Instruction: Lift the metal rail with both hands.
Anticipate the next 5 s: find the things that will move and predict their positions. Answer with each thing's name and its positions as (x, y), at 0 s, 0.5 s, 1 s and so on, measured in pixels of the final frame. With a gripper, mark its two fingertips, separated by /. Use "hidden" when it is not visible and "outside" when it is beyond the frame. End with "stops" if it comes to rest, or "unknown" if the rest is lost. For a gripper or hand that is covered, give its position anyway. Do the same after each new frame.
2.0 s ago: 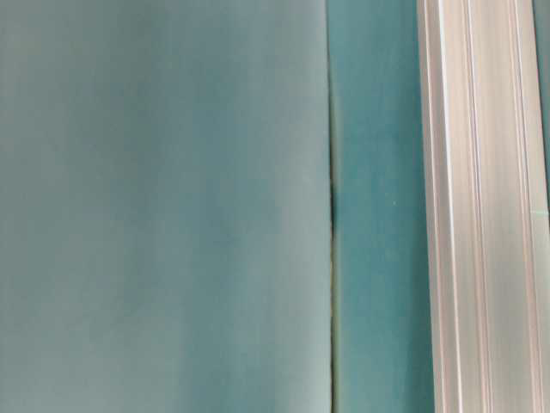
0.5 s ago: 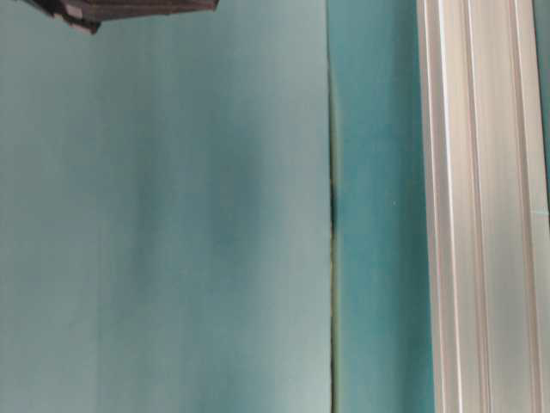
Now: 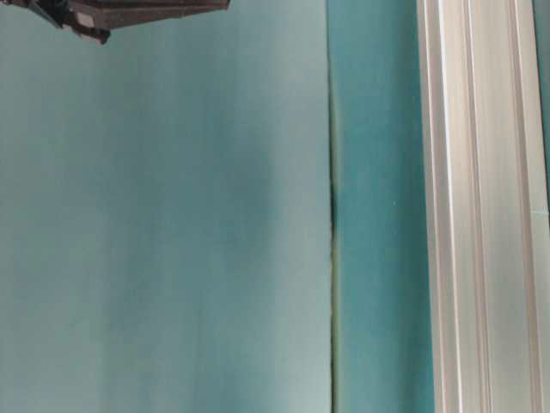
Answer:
silver metal rail: (487, 210) (487, 210) (487, 210) (487, 210) (487, 210) (487, 210) (487, 210) (487, 210) (487, 210) (487, 210) (447, 212)
left gripper: outside outside outside outside outside outside (500, 411)/(475, 411) (523, 411)/(492, 406) (526, 411)/(494, 407) (528, 411)/(497, 408) (489, 411)/(461, 411)
right gripper: (229, 1)/(227, 3) (255, 21)/(252, 24) (277, 18)/(274, 21) (337, 7)/(335, 11) (390, 1)/(382, 4) (443, 0)/(428, 2) (492, 0)/(469, 2) (519, 0)/(488, 0) (521, 0)/(490, 0) (523, 0)/(493, 0) outside

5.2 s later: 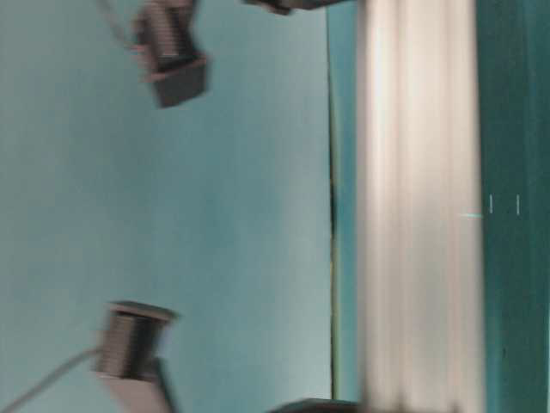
silver metal rail: (419, 213) (246, 203) (115, 213) (54, 222) (22, 224) (45, 224) (130, 208) (266, 200) (377, 200) (440, 206) (472, 213)
left gripper: (460, 411)/(434, 411) (281, 411)/(267, 411) outside outside outside (91, 411)/(87, 410) (168, 399)/(165, 389) (302, 389)/(290, 376) (415, 387)/(393, 373) (480, 393)/(453, 376) (514, 401)/(484, 383)

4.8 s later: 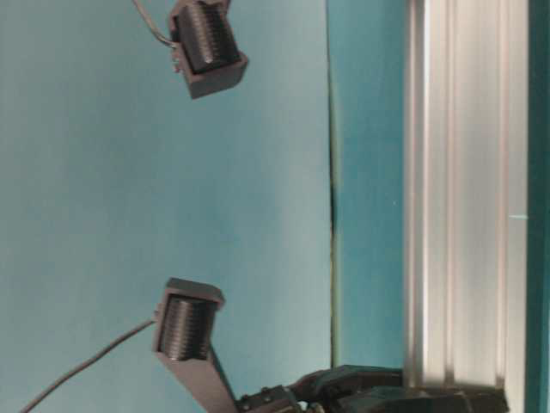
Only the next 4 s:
silver metal rail: (466, 215) (479, 211) (490, 208) stops
left gripper: (507, 403)/(478, 384) (522, 399)/(490, 381) (533, 395)/(500, 379) (533, 394)/(500, 378) (521, 392)/(485, 375) (463, 390)/(425, 364) (405, 388)/(365, 353) (257, 408)/(244, 390) outside
right gripper: outside outside outside outside outside outside (425, 0)/(388, 23) (271, 8)/(261, 37) (142, 2)/(141, 8)

